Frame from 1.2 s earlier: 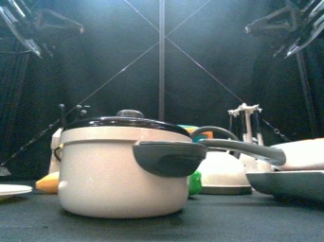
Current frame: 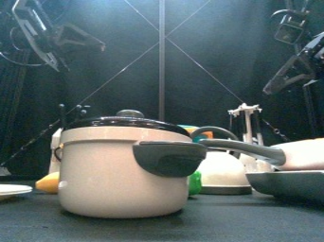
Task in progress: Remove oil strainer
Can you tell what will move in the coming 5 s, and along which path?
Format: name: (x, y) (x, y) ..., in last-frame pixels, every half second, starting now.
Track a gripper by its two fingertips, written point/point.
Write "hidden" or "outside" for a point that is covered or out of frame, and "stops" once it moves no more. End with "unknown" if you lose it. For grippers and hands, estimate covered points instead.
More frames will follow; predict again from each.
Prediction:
left gripper: (104, 46)/(103, 50) (111, 51)/(109, 55) (136, 59)/(134, 65) (186, 75)/(176, 94) (218, 97)/(203, 111) (231, 107)/(215, 120) (238, 113)/(222, 124) (239, 119)/(228, 127) (238, 120)/(230, 126) (236, 120)/(232, 124) (235, 117)/(233, 120)
right gripper: (264, 90)/(266, 93) (263, 89)/(265, 92) (256, 85)/(258, 88) (260, 92)/(262, 94) (261, 95)/(264, 98) (262, 97)/(265, 99) (263, 98)/(265, 100) (264, 100)/(266, 102) (264, 100)/(267, 103) stops

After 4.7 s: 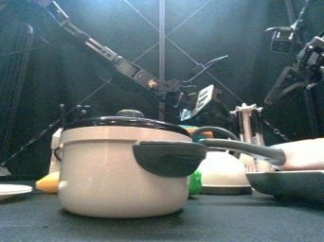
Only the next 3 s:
white oil strainer with black handle: (232, 143) (229, 139) (225, 142) (222, 140) (219, 137) (218, 132) (217, 128)
left gripper: (235, 121)/(233, 123) (234, 115)/(232, 117) (231, 120)/(229, 122) (228, 118)/(226, 120) (224, 115)/(222, 117) (222, 108)/(220, 111) (221, 104)/(219, 106)

